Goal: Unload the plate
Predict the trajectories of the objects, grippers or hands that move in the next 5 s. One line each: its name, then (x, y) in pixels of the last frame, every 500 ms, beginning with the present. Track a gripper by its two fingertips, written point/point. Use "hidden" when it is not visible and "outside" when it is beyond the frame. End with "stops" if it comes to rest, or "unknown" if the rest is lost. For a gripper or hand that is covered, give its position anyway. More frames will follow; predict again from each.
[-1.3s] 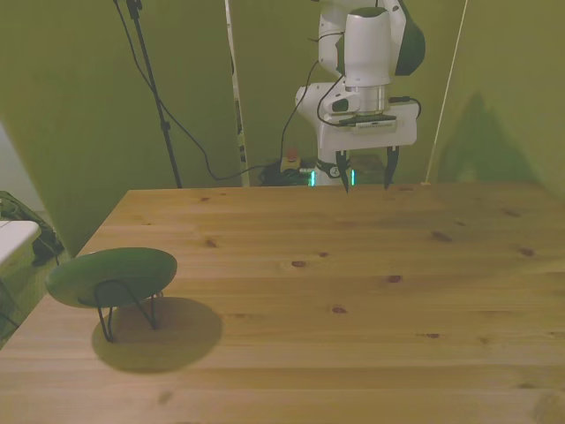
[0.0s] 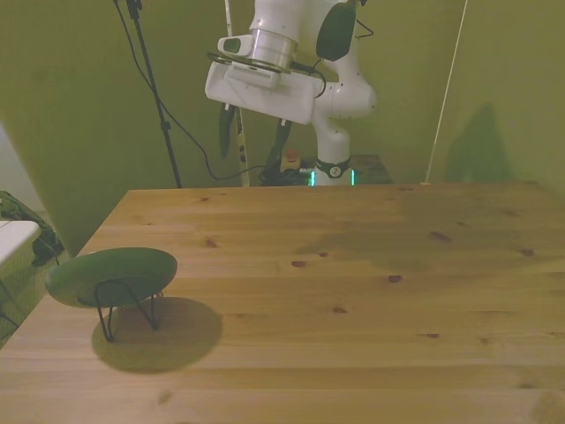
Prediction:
gripper: (226, 155)/(266, 167) (187, 151)/(229, 165) (161, 168)/(201, 181) (137, 211)/(184, 218) (136, 215)/(183, 220) (121, 242)/(168, 248) (125, 246)/(174, 251) (126, 246)/(174, 250) (139, 252)/(186, 254) (154, 252)/(192, 249) (158, 262)/(178, 260)

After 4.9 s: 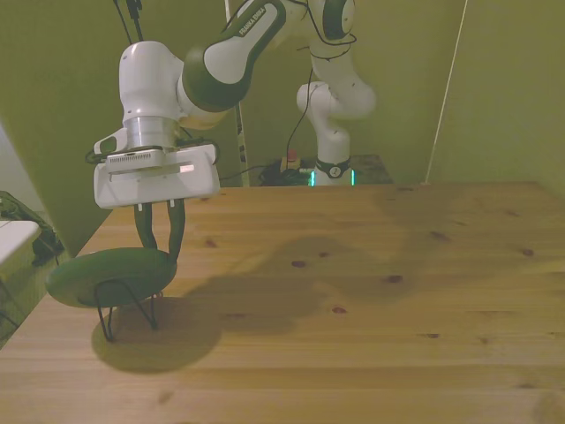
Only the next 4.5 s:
green plate: (111, 277) (111, 276) (111, 275) (111, 274) (147, 247) (218, 246) (274, 289) (287, 312) (287, 316) (288, 318)
gripper: (156, 261)/(176, 259) (167, 261)/(168, 261) (167, 259)/(167, 259) (170, 243)/(170, 243) (200, 214)/(200, 214) (286, 197)/(286, 197) (336, 263)/(336, 263) (341, 292)/(341, 292) (341, 296)/(341, 296) (335, 295)/(344, 294)

